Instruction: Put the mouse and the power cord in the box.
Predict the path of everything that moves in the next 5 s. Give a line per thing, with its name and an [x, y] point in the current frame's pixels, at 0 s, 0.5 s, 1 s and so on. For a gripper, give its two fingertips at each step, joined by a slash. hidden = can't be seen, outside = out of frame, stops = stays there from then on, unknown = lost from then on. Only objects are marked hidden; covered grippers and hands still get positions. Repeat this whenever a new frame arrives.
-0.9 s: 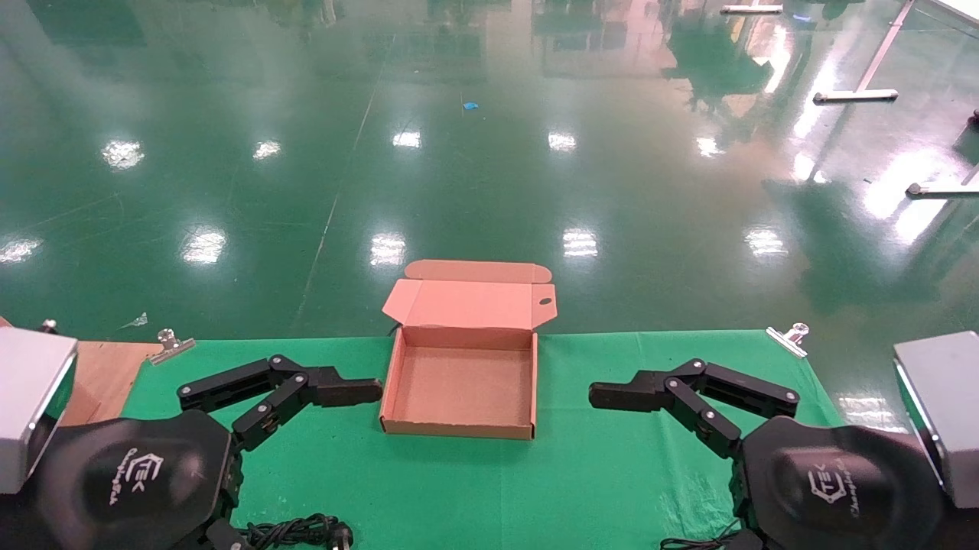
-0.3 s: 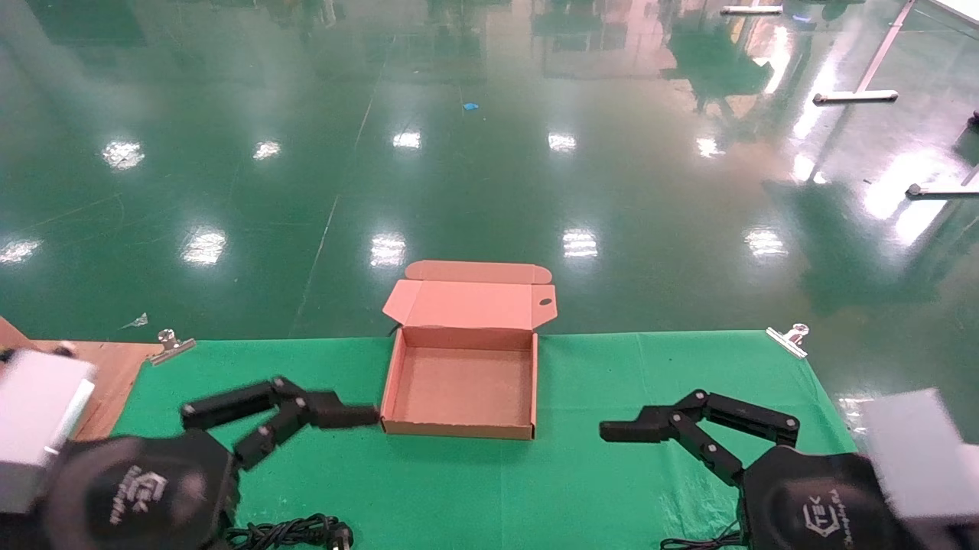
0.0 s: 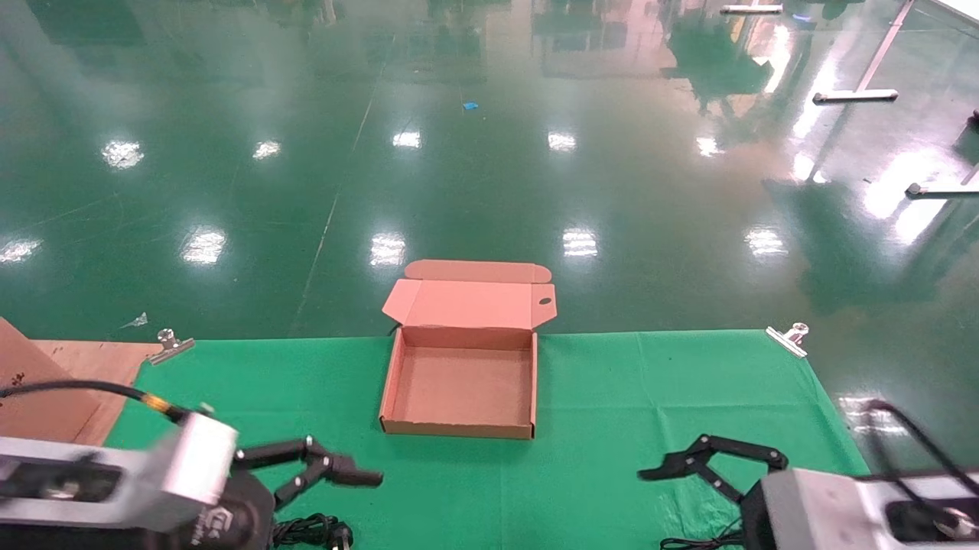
black bundled power cord: [291, 536] [291, 536] [291, 536] [291, 536] [291, 536] [291, 536] [291, 536] [305, 526] [341, 432] [404, 288] [420, 265]
black wired mouse: [792, 541] [792, 541] [792, 541] [792, 541] [792, 541] [792, 541] [785, 544] hidden [679, 455] [574, 330] [552, 284]
robot's left gripper: outside/[368, 488] outside/[318, 513] outside/[317, 510] [296, 547]/[298, 486] outside/[299, 498] outside/[300, 505] outside/[301, 521] outside/[310, 535] [339, 451]/[341, 442] [402, 300]/[402, 291] [417, 272]/[418, 264]
robot's right gripper: outside/[650, 499] outside/[696, 495] outside/[689, 511] outside/[685, 516] outside/[684, 496] outside/[683, 512] outside/[683, 548] outside [650, 453]/[649, 449] [576, 333]/[575, 329] [546, 285]/[545, 281]

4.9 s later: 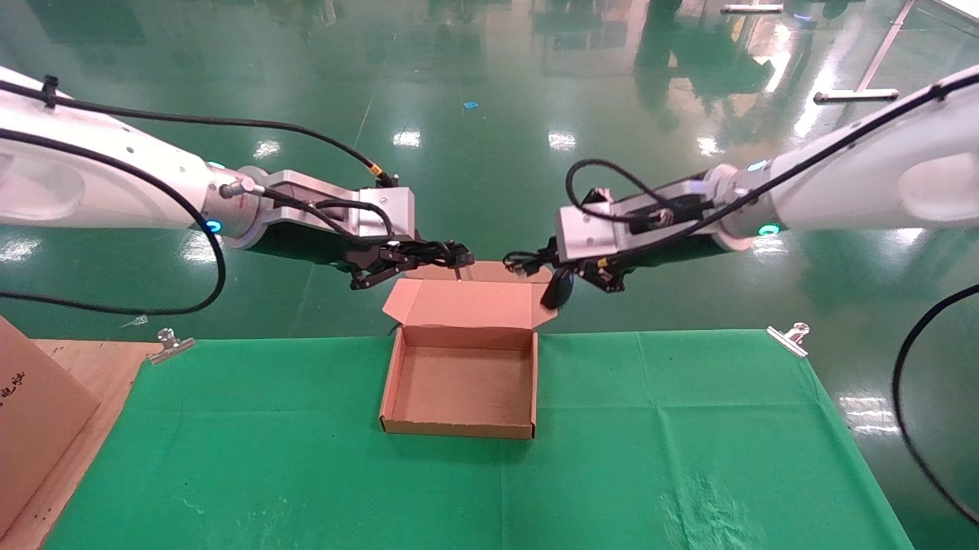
black bundled power cord: [418, 255] [429, 304] [442, 343] [465, 356] [485, 381] stops
black wired mouse: [551, 280] [555, 301] [568, 326] [586, 354] [543, 341] [504, 325] [502, 350] [500, 376] stops
robot's left gripper: [416, 269]/[417, 260] [428, 304]/[429, 297] [453, 337]/[454, 329] [458, 340]/[459, 330] [435, 334]/[436, 311] [363, 340]/[359, 296] [329, 353]/[324, 299] [327, 353]/[322, 299] [340, 352]/[332, 297] [377, 346]/[357, 288] [394, 348]/[369, 284]
robot's right gripper: [549, 287]/[548, 283] [543, 293]/[542, 289] [562, 318]/[561, 315] [568, 329]/[567, 325] [534, 319]/[533, 315] [479, 319]/[478, 315] [462, 350]/[461, 347] [467, 366]/[466, 362] [467, 383]/[462, 366] [458, 429]/[460, 379] [471, 452]/[487, 378]

